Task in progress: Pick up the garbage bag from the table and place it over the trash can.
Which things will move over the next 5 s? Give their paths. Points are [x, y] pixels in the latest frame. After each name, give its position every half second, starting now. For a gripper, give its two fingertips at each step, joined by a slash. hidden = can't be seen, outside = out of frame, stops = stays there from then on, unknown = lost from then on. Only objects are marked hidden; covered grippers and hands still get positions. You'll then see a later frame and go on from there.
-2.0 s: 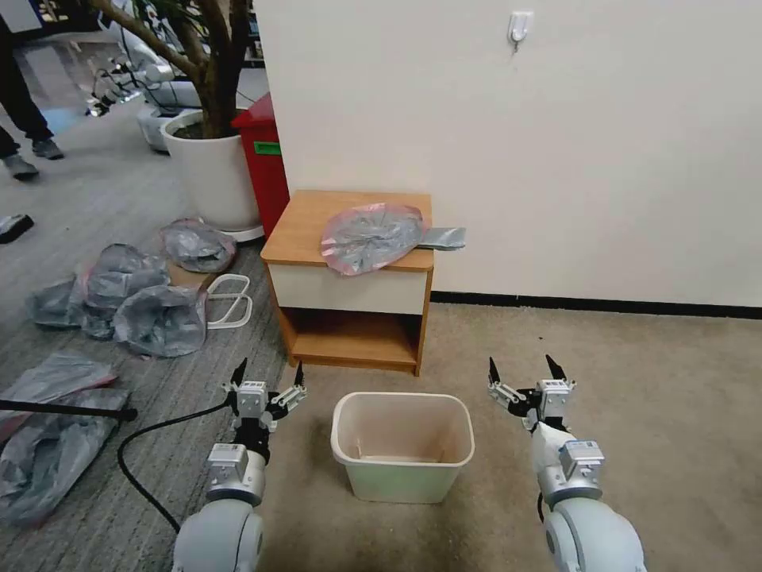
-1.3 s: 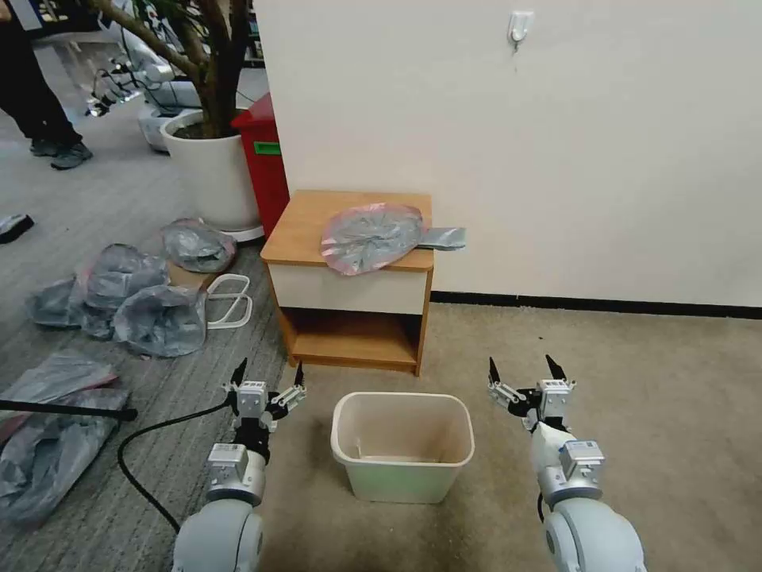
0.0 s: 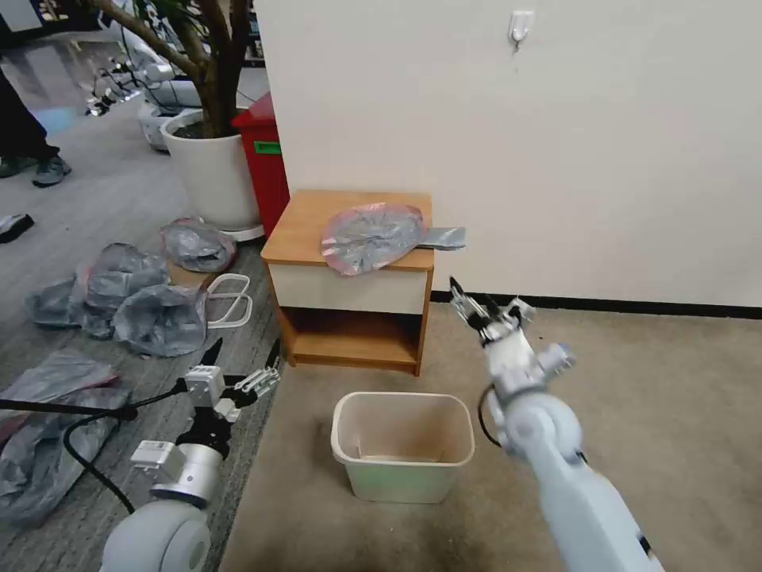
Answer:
gray garbage bag with pink rim: [380, 237] [380, 237] [380, 237] [377, 237] [370, 253] [363, 272] [348, 325] [344, 399] [346, 430] [351, 431] [363, 429]
left gripper: [221, 338]/[279, 338] [208, 347]/[265, 346] [206, 354]/[264, 352] [205, 357]/[263, 354] [189, 356]/[248, 350] [169, 354]/[229, 345] [162, 353]/[222, 342] [167, 353]/[228, 342] [174, 351]/[235, 343] [189, 342]/[251, 340] [225, 310]/[287, 317]
right gripper: [450, 276]/[487, 296] [442, 240]/[468, 269] [430, 229]/[455, 254] [435, 224]/[449, 242] [434, 234]/[443, 247] [431, 248]/[438, 256] [419, 296]/[425, 302] [418, 365]/[424, 370] [420, 393]/[437, 403] [432, 390]/[466, 404] [451, 372]/[496, 395]

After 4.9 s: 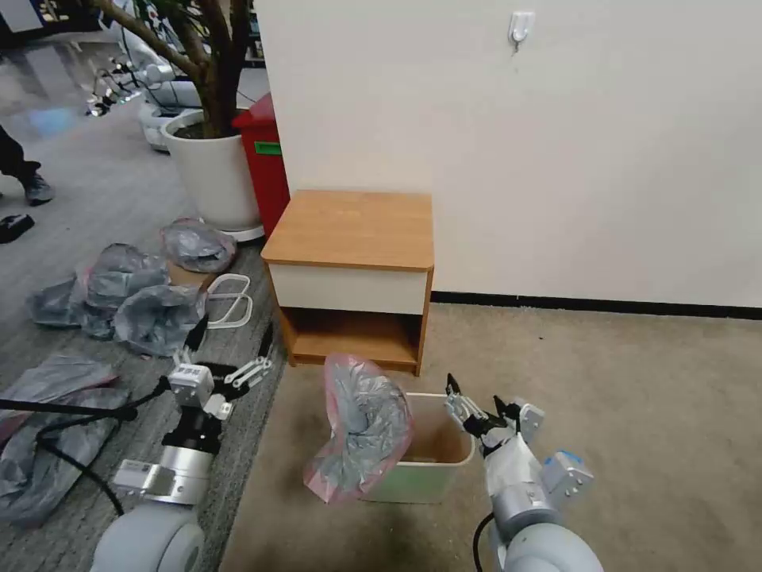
pale green trash can: [402, 446] [402, 446] [402, 446] [402, 446] [402, 446] [402, 446] [403, 444] [404, 442] [405, 440] [409, 433] [412, 429]
left gripper: [208, 313]/[272, 322] [293, 294]/[348, 297] [333, 360]/[383, 361] [345, 393]/[381, 392] [336, 403]/[361, 400] [332, 412]/[353, 410] [334, 416]/[350, 414] [337, 417]/[349, 414] [341, 417]/[348, 415] [346, 405]/[353, 402] [350, 397]/[356, 394]
right gripper: [449, 373]/[494, 396] [460, 367]/[506, 391] [467, 364]/[513, 388] [482, 355]/[527, 381] [508, 358]/[555, 385] [521, 365]/[569, 392] [523, 365]/[571, 392] [526, 364]/[573, 391] [529, 362]/[576, 390] [432, 394]/[480, 400] [375, 413]/[421, 409]

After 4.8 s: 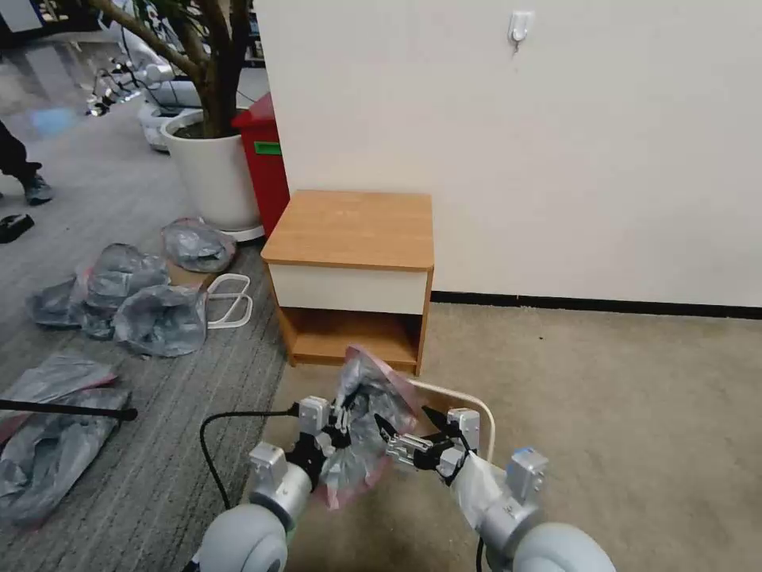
gray garbage bag with pink rim: [367, 423] [366, 423] [365, 422] [364, 422] [361, 423] [382, 412] [388, 394] [382, 380] [375, 366] [367, 360] [359, 357]
pale green trash can: [412, 429] [413, 428] [414, 427] [414, 427] [407, 431] [411, 430] [398, 402] [388, 385] [379, 368] [371, 360] [364, 355]
left gripper: [350, 398]/[356, 394] [349, 396]/[355, 392] [348, 394]/[354, 390] [348, 392]/[354, 389] [343, 397]/[349, 393] [346, 398]/[352, 394] [325, 385]/[331, 382] [317, 374]/[324, 372] [310, 362]/[317, 362] [304, 358]/[311, 358] [299, 356]/[306, 355]
right gripper: [374, 413]/[423, 406] [377, 413]/[419, 413] [379, 413]/[415, 420] [382, 413]/[411, 427] [370, 402]/[398, 417] [423, 347]/[429, 347] [454, 346]/[458, 346] [446, 350]/[458, 348] [437, 354]/[458, 350] [416, 380]/[446, 377] [392, 411]/[430, 411]

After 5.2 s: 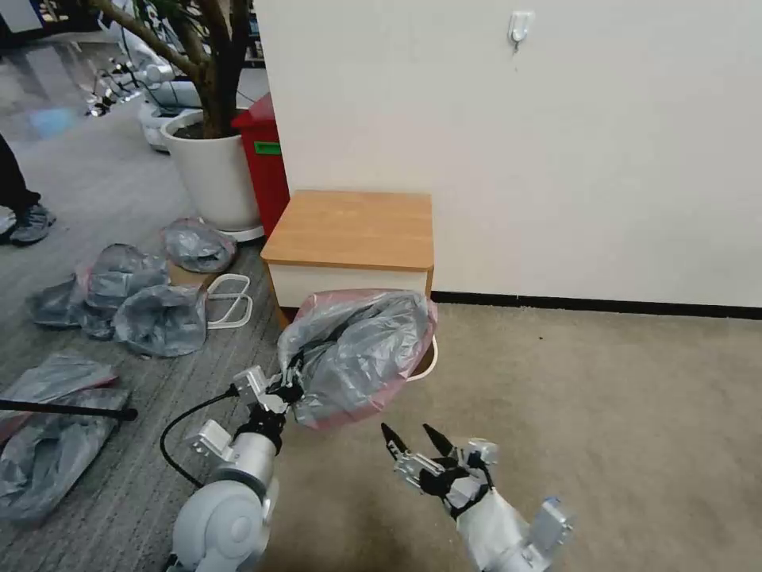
gray garbage bag with pink rim: [356, 355] [355, 359] [358, 361] [366, 366] [375, 371] [383, 373] [384, 373] [383, 374] [378, 371] [372, 366] [366, 362]
pale green trash can: [361, 353] [358, 356] [362, 360] [369, 366] [378, 371] [385, 373] [386, 373] [386, 374] [381, 368] [375, 357] [369, 347]
left gripper: [296, 355]/[304, 354] [293, 359]/[300, 357] [292, 357]/[298, 355] [300, 362]/[306, 360] [309, 366]/[315, 363] [316, 367]/[322, 364] [318, 367]/[324, 364] [318, 367]/[324, 365] [312, 365]/[318, 362] [307, 361]/[313, 360] [301, 358]/[308, 357]
right gripper: [382, 423]/[424, 424] [418, 385]/[466, 387] [394, 368]/[442, 368] [390, 379]/[439, 382] [386, 385]/[435, 390] [381, 379]/[431, 387] [380, 369]/[424, 382] [390, 363]/[418, 378] [404, 363]/[416, 374] [417, 362]/[427, 369] [429, 362]/[438, 365]

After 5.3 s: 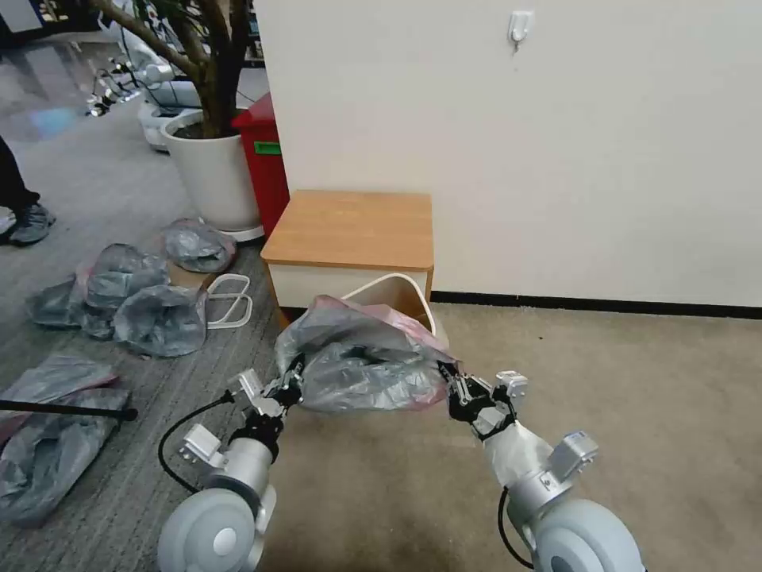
gray garbage bag with pink rim: [363, 359] [361, 359] [360, 360] [360, 373] [369, 381] [372, 381] [374, 381] [376, 381] [380, 380] [393, 376] [400, 371]
pale green trash can: [366, 341] [363, 344] [360, 348] [360, 359] [366, 367] [369, 369] [371, 369] [373, 370] [378, 374] [390, 376] [399, 371]
left gripper: [298, 356]/[305, 355] [295, 357]/[302, 356] [293, 357]/[300, 356] [294, 363]/[300, 361] [300, 368]/[306, 366] [303, 370]/[309, 368] [306, 371]/[312, 368] [308, 371]/[314, 370] [311, 375]/[317, 374] [319, 378]/[325, 376] [329, 365]/[335, 363]
right gripper: [437, 361]/[444, 362] [426, 374]/[453, 357] [416, 387]/[462, 352] [418, 361]/[471, 331] [411, 357]/[465, 325] [409, 359]/[457, 328] [408, 359]/[450, 331] [427, 349]/[442, 334] [440, 341]/[444, 334] [461, 325]/[463, 318] [474, 333]/[476, 328]

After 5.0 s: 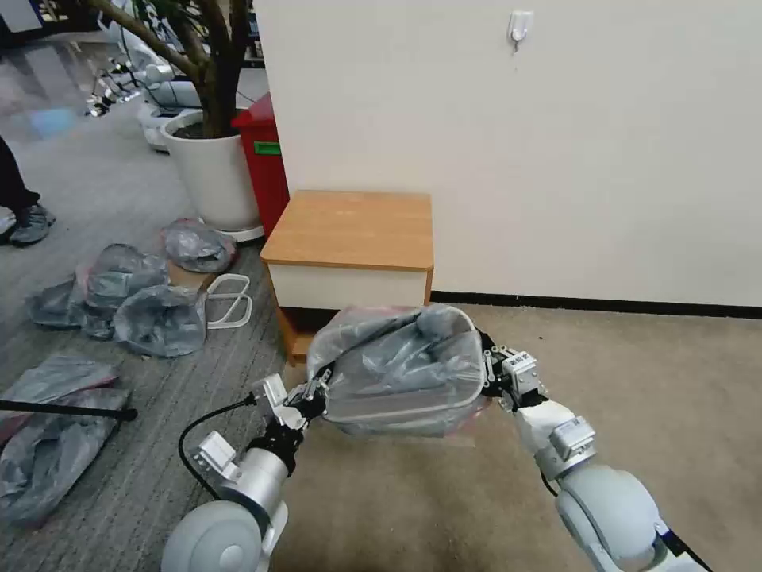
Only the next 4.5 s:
gray garbage bag with pink rim: [400, 371] [409, 370] [387, 361] [375, 378] [381, 411] [389, 422] [395, 427] [394, 428] stops
pale green trash can: [399, 371] [407, 371] [385, 361] [374, 378] [381, 414] [390, 425] [396, 429] [395, 431] stops
left gripper: [329, 365]/[335, 363] [336, 357]/[342, 356] [317, 356]/[323, 355] [308, 371]/[314, 369] [316, 393]/[322, 391] [324, 404]/[330, 401] [331, 407]/[337, 404] [330, 408]/[336, 406] stops
right gripper: [474, 333]/[476, 328] [488, 360]/[492, 355] [473, 356]/[490, 346] [442, 347]/[470, 327] [409, 355]/[439, 330] [389, 393]/[414, 387] [392, 406]/[418, 401] [400, 408]/[426, 402] [407, 411]/[435, 404] [418, 406]/[437, 386]

